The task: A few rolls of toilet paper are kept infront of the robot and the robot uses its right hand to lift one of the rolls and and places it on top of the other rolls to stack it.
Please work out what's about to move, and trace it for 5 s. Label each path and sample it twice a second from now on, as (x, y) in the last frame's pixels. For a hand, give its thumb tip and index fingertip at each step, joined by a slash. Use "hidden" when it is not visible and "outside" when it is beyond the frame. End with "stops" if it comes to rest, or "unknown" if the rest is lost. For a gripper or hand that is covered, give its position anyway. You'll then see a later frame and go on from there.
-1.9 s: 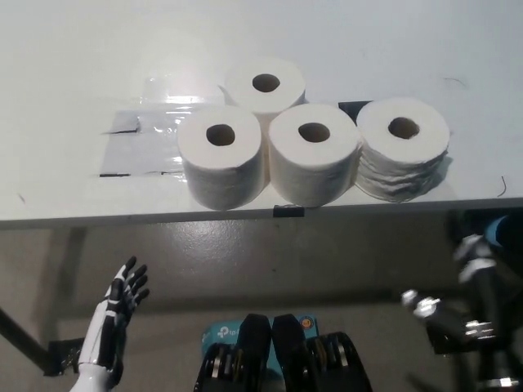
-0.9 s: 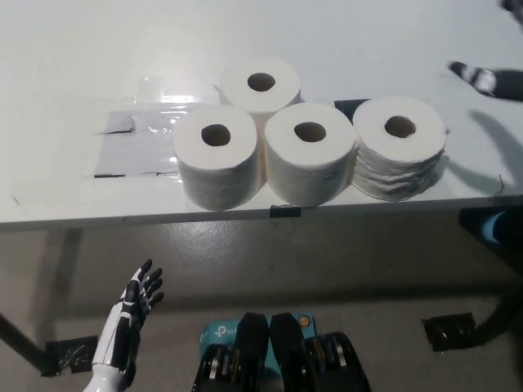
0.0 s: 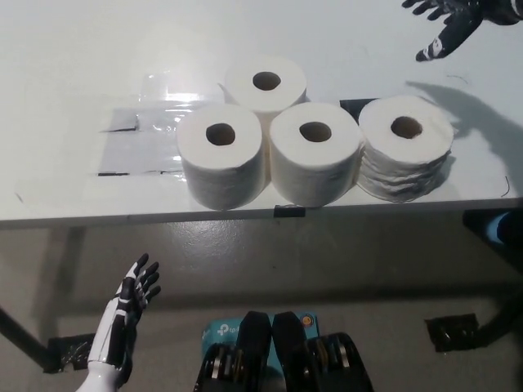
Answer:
wrinkled white toilet paper roll: (404, 149) (404, 149) (404, 149) (404, 149) (404, 149) (404, 149) (404, 149) (404, 150) (408, 155) (419, 147) (431, 136)
left robot hand: (129, 278)/(145, 256) (126, 278)/(143, 255) (125, 278)/(142, 255) (122, 278)/(139, 254) (121, 279)/(138, 256) (120, 283)/(137, 260) (119, 284)/(137, 260) (119, 284)/(137, 261) (119, 284)/(137, 261) (114, 282)/(131, 258) (110, 281)/(127, 256)
right robot hand: (418, 58)/(403, 5) (424, 98)/(400, 42) (413, 114)/(378, 69) (411, 126)/(379, 77) (413, 118)/(387, 64) (417, 120)/(389, 71) (411, 129)/(391, 76) (406, 136)/(387, 89) (407, 142)/(395, 105) (427, 131)/(418, 97) (454, 125)/(449, 95)

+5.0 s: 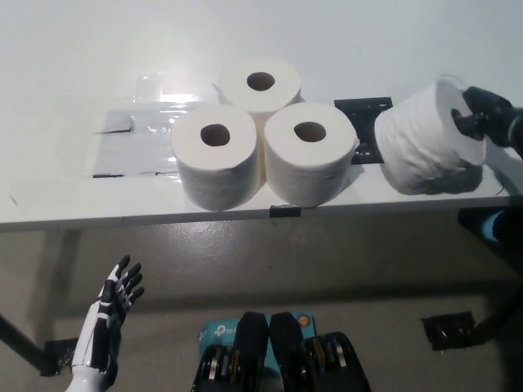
wrinkled white toilet paper roll: (431, 136) (457, 129) (477, 87) (455, 38) (402, 16) (354, 31) (341, 44) (320, 62) (300, 80) (294, 83) (286, 75)
left robot hand: (110, 281)/(127, 256) (107, 281)/(124, 257) (104, 280)/(121, 256) (103, 280)/(120, 255) (103, 279)/(120, 254) (103, 279)/(120, 254) (104, 279)/(122, 254) (105, 279)/(123, 254) (106, 278)/(123, 253) (107, 274)/(124, 249) (108, 272)/(125, 246)
right robot hand: (454, 125)/(449, 95) (473, 140)/(469, 112) (493, 108)/(486, 88) (471, 55)/(464, 36) (421, 25)/(418, 5) (376, 32)/(377, 8) (364, 39)/(361, 11) (344, 49)/(336, 19) (319, 58)/(309, 28) (298, 57)/(288, 22) (288, 54)/(277, 9)

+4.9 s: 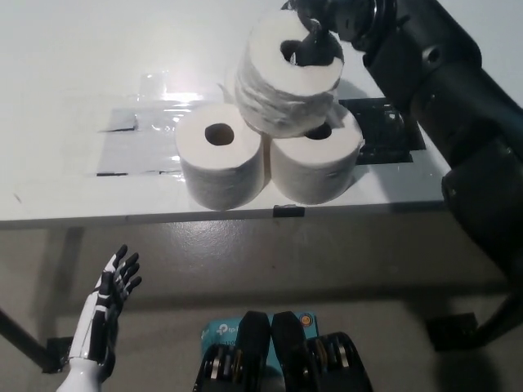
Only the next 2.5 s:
wrinkled white toilet paper roll: (288, 74) (274, 79) stops
left robot hand: (107, 273)/(124, 247) (111, 268)/(128, 242) (115, 267)/(131, 243) (119, 265)/(135, 242) (126, 241)/(141, 220) (130, 225)/(145, 205)
right robot hand: (293, 59)/(282, 11) (272, 37)/(257, 0) (293, 16)/(287, 0) (325, 2)/(335, 0) (445, 89)/(477, 4) (499, 113)/(521, 37)

